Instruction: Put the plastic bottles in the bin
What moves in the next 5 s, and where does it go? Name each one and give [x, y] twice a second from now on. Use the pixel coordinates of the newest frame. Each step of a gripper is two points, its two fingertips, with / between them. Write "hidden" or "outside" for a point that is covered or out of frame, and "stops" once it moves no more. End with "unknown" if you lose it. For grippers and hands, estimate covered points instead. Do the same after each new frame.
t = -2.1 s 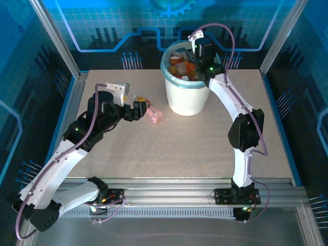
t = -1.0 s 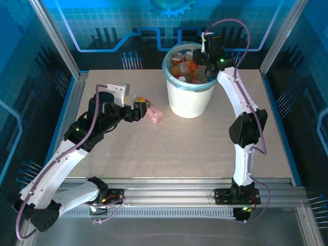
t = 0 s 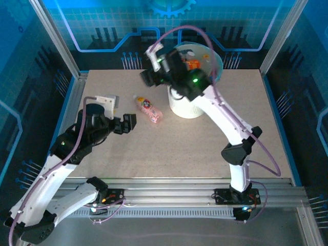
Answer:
pink plastic bottle: [149, 109] [149, 109] [149, 109] [146, 95] [144, 81] [141, 67] [189, 52] [194, 56] [194, 63] [195, 69] [196, 71]
robot's left gripper: [115, 111]/[134, 114] [109, 132]/[127, 133] [110, 131]/[128, 132] [110, 126]/[128, 128] [107, 112]/[125, 115] [113, 96]/[131, 100] [146, 84]/[161, 89] [158, 82]/[173, 87] stops
robot's right gripper: [146, 73]/[163, 64] [131, 114]/[144, 104] [142, 114]/[154, 105] [143, 115]/[151, 110] [125, 100]/[135, 93] [138, 78]/[150, 71] [186, 58]/[198, 55] [189, 63]/[200, 59] [186, 70]/[200, 63] [186, 47]/[201, 41] [185, 55]/[195, 52]

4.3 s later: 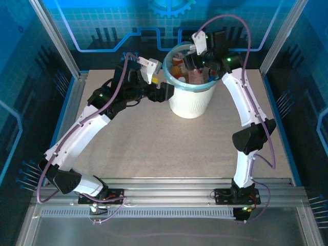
robot's left gripper: [158, 81]/[173, 87] [158, 81]/[174, 88] [159, 81]/[174, 87] [159, 81]/[174, 87] [158, 85]/[173, 91] [156, 89]/[171, 94] [155, 90]/[170, 95] [152, 89]/[167, 94] [124, 93]/[143, 97] [104, 118]/[124, 117] [94, 123]/[113, 119]
robot's right gripper: [187, 60]/[201, 53] [184, 51]/[195, 47] [185, 60]/[199, 56] [183, 65]/[199, 60] [190, 76]/[200, 74] [191, 76]/[200, 73] [192, 78]/[201, 76] [188, 66]/[203, 64] [202, 75]/[220, 74] [227, 121]/[244, 122] [223, 123]/[238, 124]

